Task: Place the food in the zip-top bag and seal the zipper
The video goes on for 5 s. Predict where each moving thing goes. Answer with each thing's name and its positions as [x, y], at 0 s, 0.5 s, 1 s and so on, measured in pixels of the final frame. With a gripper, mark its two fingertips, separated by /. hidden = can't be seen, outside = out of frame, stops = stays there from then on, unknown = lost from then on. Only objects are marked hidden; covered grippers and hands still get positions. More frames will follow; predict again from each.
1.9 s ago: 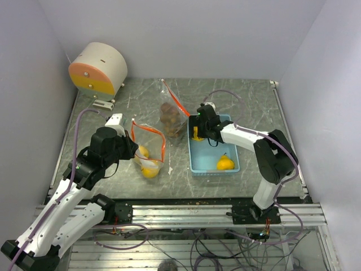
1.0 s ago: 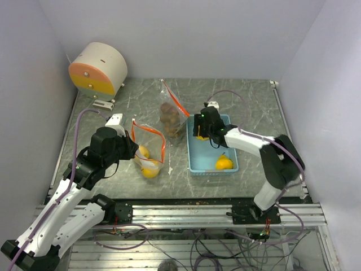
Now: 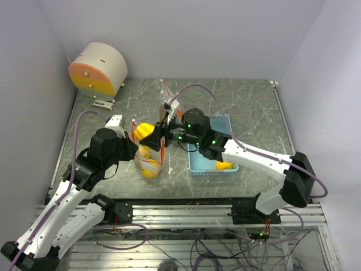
yellow bell pepper: [145, 132] [149, 151] [151, 151] [151, 152] [150, 152] [150, 152] [150, 152] [151, 154] [152, 154] [149, 151] [147, 151]
bright yellow pear: [224, 163] [224, 163] [224, 163] [224, 163] [219, 165] [213, 160] [175, 136] [149, 136] [147, 153] [145, 156] [143, 158]
pale yellow pear: [142, 155] [139, 159] [140, 159] [140, 159] [140, 159] [140, 159] [140, 159] [140, 160] [138, 161] [142, 164] [142, 165]
round yellow fruit: [150, 170] [151, 172] [150, 173] [150, 173] [149, 173] [149, 173] [149, 173] [149, 173] [147, 173] [145, 171] [139, 171]
robot's right gripper: [141, 141]/[149, 132] [145, 140]/[160, 129] [183, 134]/[204, 131] [208, 156]/[228, 157] [209, 164]/[227, 165] [206, 159]/[220, 159] [173, 137]/[184, 131] [143, 140]/[151, 132] [142, 139]/[156, 128] [148, 124]/[158, 119] [142, 128]/[153, 121]

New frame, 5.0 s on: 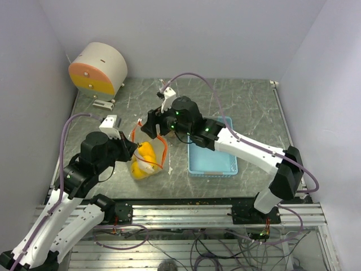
yellow bell pepper: [147, 151] [148, 151] [148, 151] [148, 151] [149, 153] [150, 159] [151, 164] [155, 163] [159, 156] [159, 161] [159, 171]
bright yellow pear: [143, 158] [145, 159] [145, 159] [147, 159] [150, 161] [158, 164] [167, 167] [173, 165] [175, 156] [175, 156] [176, 167]
clear zip-top bag with orange zipper and yellow food: [148, 152] [148, 152] [148, 153] [148, 154] [149, 155] [153, 159] [157, 162] [162, 161] [164, 157] [161, 160] [160, 167]
pale yellow pear: [142, 165] [143, 165] [143, 166] [144, 166] [143, 167] [139, 171] [136, 175] [138, 173] [142, 165] [141, 171] [141, 182]
round yellow fruit: [139, 171] [139, 171] [139, 171] [139, 171] [141, 173] [145, 177] [150, 180] [155, 176] [158, 164] [158, 168] [158, 182]
robot's left gripper: [137, 145]/[137, 145] [140, 144]/[140, 144] [141, 144]/[141, 144] [142, 144]/[142, 144] [139, 145]/[141, 145] [118, 139]/[135, 147] [133, 131]/[147, 144] [145, 139]/[153, 154] [157, 142]/[160, 149] [163, 147]/[163, 147] [161, 151]/[161, 151]
robot's right gripper: [142, 128]/[153, 121] [136, 124]/[149, 120] [132, 128]/[144, 124] [135, 128]/[142, 126] [145, 126]/[145, 125] [159, 121]/[159, 120] [154, 135]/[154, 134] [156, 142]/[156, 141] [159, 144]/[159, 144] [160, 144]/[160, 141] [162, 144]/[160, 129]

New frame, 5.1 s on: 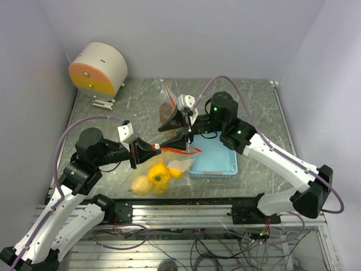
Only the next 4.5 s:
yellow bell pepper: [159, 173] [156, 167] [157, 170] [155, 169] [148, 171] [140, 171] [130, 168] [128, 160] [135, 148] [142, 144]
bright yellow pear: [176, 170] [172, 162] [173, 165] [171, 164] [165, 165] [157, 165] [147, 160] [140, 148] [143, 139] [150, 139]
clear zip-top bag with orange zipper and yellow food: [160, 169] [159, 164] [158, 166] [157, 166] [151, 167] [143, 167] [131, 164] [127, 157] [137, 148] [146, 147]
pale yellow pear: [142, 185] [139, 178] [140, 182] [139, 181] [131, 183] [124, 185] [114, 184] [118, 178] [131, 165] [139, 162]
round yellow fruit: [159, 186] [155, 177] [156, 181] [154, 180] [147, 181] [140, 184] [133, 180] [131, 172] [133, 162] [134, 161]
robot's left gripper: [161, 151]/[161, 151] [160, 150]/[160, 150] [160, 149]/[160, 149] [159, 149]/[159, 149] [152, 148]/[152, 148] [141, 144]/[141, 144] [118, 138]/[118, 138] [114, 127]/[114, 127] [125, 113]/[145, 114] [122, 119]/[141, 120]
robot's right gripper: [160, 145]/[158, 131] [156, 148]/[153, 138] [155, 148]/[153, 139] [154, 145]/[154, 144] [156, 145]/[156, 144] [164, 145]/[164, 144] [172, 143]/[172, 142] [172, 131]/[182, 119] [183, 118]/[201, 114] [189, 122]/[207, 120]

